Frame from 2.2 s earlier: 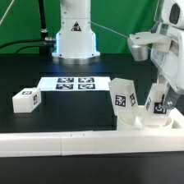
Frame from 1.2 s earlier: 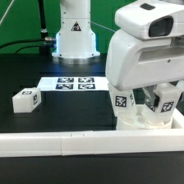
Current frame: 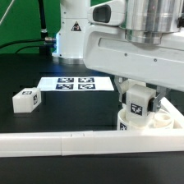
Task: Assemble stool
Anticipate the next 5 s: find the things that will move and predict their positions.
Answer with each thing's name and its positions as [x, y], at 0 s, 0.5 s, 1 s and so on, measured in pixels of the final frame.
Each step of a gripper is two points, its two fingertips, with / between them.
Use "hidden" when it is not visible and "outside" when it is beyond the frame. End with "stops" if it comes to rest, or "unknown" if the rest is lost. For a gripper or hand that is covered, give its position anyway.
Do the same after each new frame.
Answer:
white tagged stool leg: [140, 106] [142, 106] [145, 106] [147, 106] [150, 106] [152, 106] stops
white tagged stool leg: [133, 93] [129, 95] [124, 98] [123, 99] [123, 100] stops
gripper: [130, 104]/[151, 110] [133, 107]/[145, 111] [135, 104]/[140, 107] [144, 104]/[140, 108] [160, 108]/[152, 111] [160, 98]/[156, 103] [150, 83]/[174, 80] [143, 80]/outside [141, 82]/outside [146, 89]/[178, 82] [140, 94]/[169, 86]

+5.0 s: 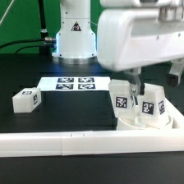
white tagged stool leg: [152, 106] [154, 106] [155, 105] [148, 102] [140, 104] [139, 104] [137, 106] [134, 108] [135, 109] [141, 109] [158, 108]
white tagged stool leg: [123, 101] [123, 101] [122, 99] [116, 94] [108, 93] [109, 93] [117, 92] [125, 92] [130, 92] [129, 92] [122, 98]
round white stool seat: [145, 121] [145, 121] [143, 121] [135, 117] [126, 116] [126, 116] [131, 117] [136, 118] [140, 119] [143, 120] [144, 121]
gripper: [140, 94]/[169, 86] [144, 111]/[171, 102] [147, 107]/[161, 102] [141, 102]/[157, 101] [129, 100]/[147, 101] [129, 101]/[148, 106] [129, 101]/[147, 108] [131, 101]/[145, 112] [135, 105]/[139, 117] [140, 105]/[137, 117] [157, 109]/[153, 118]

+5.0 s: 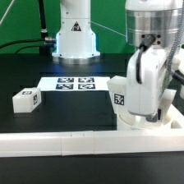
gripper: [157, 109]/[153, 118] [160, 108]/[156, 118] [165, 99]/[166, 116] [161, 79]/[182, 91] [151, 83]/outside [141, 86]/outside [130, 88]/[164, 82] [148, 86]/[173, 79] [151, 88]/[166, 80] [158, 104]/[174, 94] [158, 102]/[171, 97]

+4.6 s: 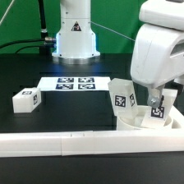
white tagged stool leg: [159, 108] [161, 108] [153, 110] [148, 109] [135, 106] [129, 105] [124, 102] [122, 103] stops
white tagged stool leg: [124, 100] [125, 99] [126, 97] [129, 95] [139, 92] [144, 92] [154, 94] [148, 96] [145, 96] stops
gripper: [157, 105]/[174, 94] [157, 101]/[171, 97] [146, 101]/[166, 101] [140, 98]/[162, 101] [129, 94]/[144, 101] [124, 92]/[134, 100] [124, 87]/[123, 95] [125, 86]/[124, 93] [126, 74]/[128, 84] [109, 61]/[111, 68] [108, 62]/[110, 69]

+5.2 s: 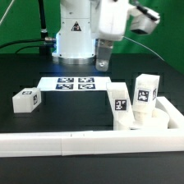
gripper: [97, 66]/[100, 69] [65, 69]/[79, 73] [59, 69]/[82, 75] [16, 75]/[48, 79] [14, 78]/[47, 80] outside/[28, 84] outside/[28, 85] [10, 89]/[39, 90] [10, 89]/[37, 92] [15, 95]/[41, 99] [20, 96]/[34, 98]

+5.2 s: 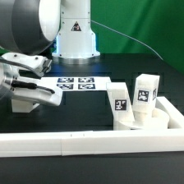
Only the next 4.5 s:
white tagged stool leg: [26, 100] [26, 89] [31, 64] [45, 42] [82, 35] [127, 45] [164, 59] [160, 75] [155, 84] [154, 91]
gripper: [21, 96]/[34, 98] [21, 87]/[34, 89] [19, 65]/[34, 66] [53, 28]/[70, 29] [65, 29]/[84, 29] [134, 45]/[154, 43] [162, 56]/[182, 52] [155, 67]/[175, 64] [148, 81]/[167, 79] [146, 88]/[165, 87]

